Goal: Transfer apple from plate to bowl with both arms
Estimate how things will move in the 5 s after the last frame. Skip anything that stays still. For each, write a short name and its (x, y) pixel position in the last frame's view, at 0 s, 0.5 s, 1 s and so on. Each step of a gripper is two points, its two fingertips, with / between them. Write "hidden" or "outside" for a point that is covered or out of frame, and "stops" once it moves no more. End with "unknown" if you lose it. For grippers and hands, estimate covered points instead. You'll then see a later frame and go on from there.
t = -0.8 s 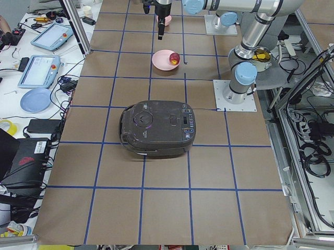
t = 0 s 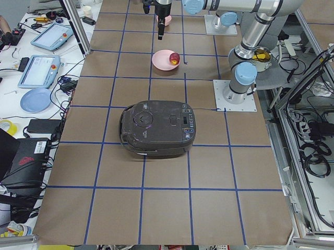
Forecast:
right gripper: (160, 40)/(160, 36) (160, 40)/(160, 36) (160, 40)/(160, 36) (159, 40)/(159, 36) (159, 40)/(159, 37) (162, 42)/(162, 38) (165, 43)/(165, 39) (169, 50)/(168, 46) (172, 57)/(172, 53) (173, 61)/(173, 56) (170, 58)/(170, 53)

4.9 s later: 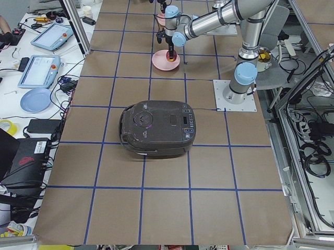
red apple: (171, 56) (167, 51) (163, 47) (159, 43) (161, 38) (162, 34) (165, 32) (164, 33) (161, 36) (158, 38) (162, 37)
small pink bowl: (164, 19) (164, 24) (164, 29) (165, 33) (165, 36) (165, 38) (165, 38) (164, 38) (162, 38) (160, 38) (163, 38)
right gripper: (171, 59)/(171, 54) (167, 55)/(167, 50) (163, 50)/(163, 46) (160, 46)/(160, 41) (162, 41)/(161, 37) (165, 37)/(164, 33) (169, 35)/(166, 30) (170, 34)/(168, 30) (168, 33)/(169, 29) (167, 32)/(170, 28) (165, 28)/(166, 25)
left gripper: (165, 16)/(164, 13) (165, 20)/(164, 18) (165, 25)/(164, 22) (164, 28)/(164, 25) (162, 25)/(161, 22) (159, 20)/(159, 18) (156, 12)/(156, 9) outside outside outside outside

